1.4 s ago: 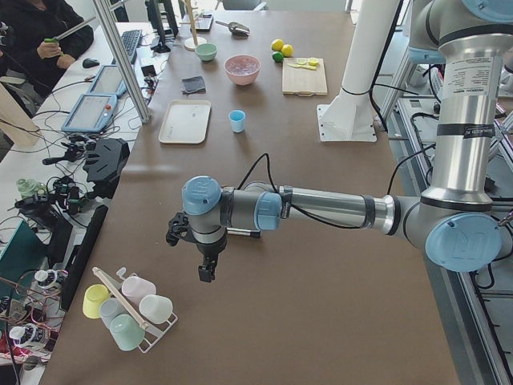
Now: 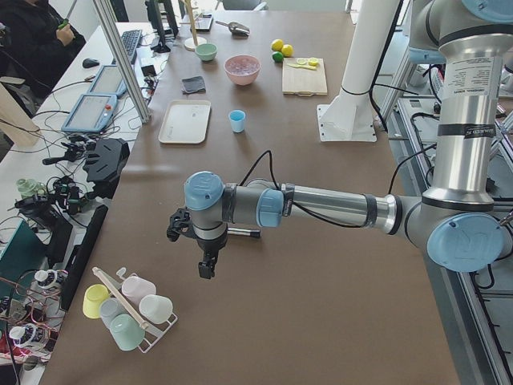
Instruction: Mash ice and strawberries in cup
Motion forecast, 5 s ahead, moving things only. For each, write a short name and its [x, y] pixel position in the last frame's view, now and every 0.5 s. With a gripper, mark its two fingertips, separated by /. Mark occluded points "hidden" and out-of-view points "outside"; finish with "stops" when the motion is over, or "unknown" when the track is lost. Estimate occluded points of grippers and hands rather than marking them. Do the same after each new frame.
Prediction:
robot's right gripper: outside [243, 8]/[242, 1] [242, 23]/[240, 16] [240, 40]/[239, 32] [241, 53]/[240, 45] [244, 61]/[243, 53] [241, 64]/[240, 57] [236, 68]/[235, 61] [236, 69]/[235, 61] [237, 70]/[236, 64] [236, 69]/[236, 66]

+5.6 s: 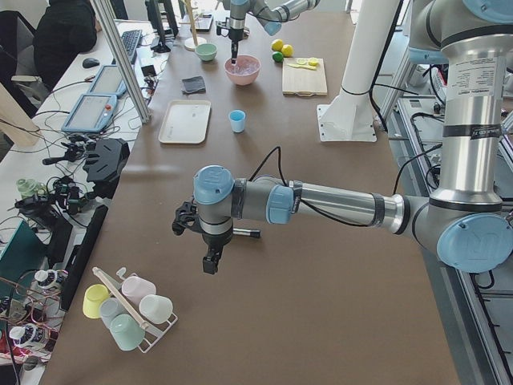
clear ice cube: [233, 63] [235, 81] [236, 99] hidden hidden hidden hidden hidden hidden hidden hidden
robot's right gripper: [232, 62]/[232, 60] [232, 75]/[233, 73] [233, 98]/[235, 96] [233, 106]/[236, 104] [232, 106]/[238, 101] [234, 89]/[239, 82] [235, 67]/[236, 59] [236, 63]/[237, 54] [238, 67]/[238, 57] [246, 67]/[246, 58] [250, 67]/[250, 60]

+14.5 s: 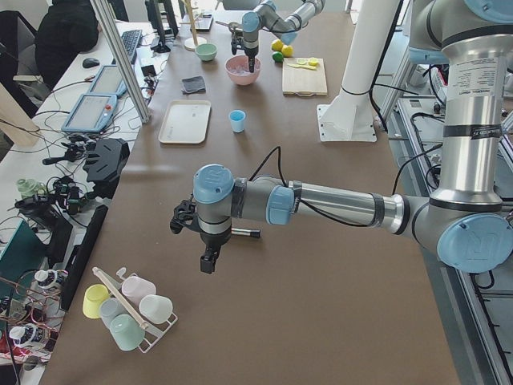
clear ice cube: [251, 71] [249, 70] [248, 69] [245, 71] [240, 82] [234, 93] [230, 101] hidden hidden hidden hidden
robot's right gripper: [251, 71]/[251, 63] [251, 70]/[251, 65] [250, 69]/[250, 66] [244, 65]/[244, 61] [232, 63]/[233, 61] [230, 83]/[232, 80] [226, 102]/[228, 100] [225, 108]/[227, 106] [229, 110]/[231, 108] [235, 104]/[239, 98] [236, 83]/[240, 74]

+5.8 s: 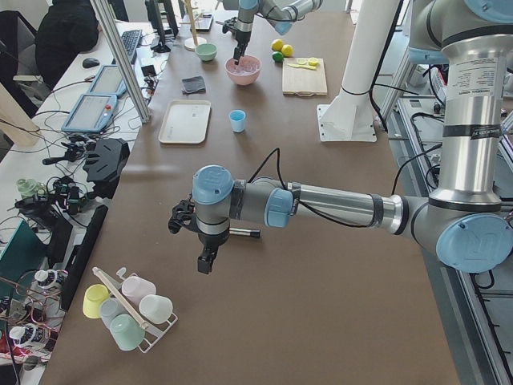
robot's right gripper: [236, 63]/[241, 55] [232, 60]/[242, 54] [236, 66]/[247, 59] [240, 72]/[249, 66] [241, 72]/[248, 67] [241, 71]/[247, 67] [240, 71]/[245, 67] [240, 72]/[245, 67] [240, 71]/[244, 68] [240, 68]/[242, 66] [233, 65]/[236, 63]

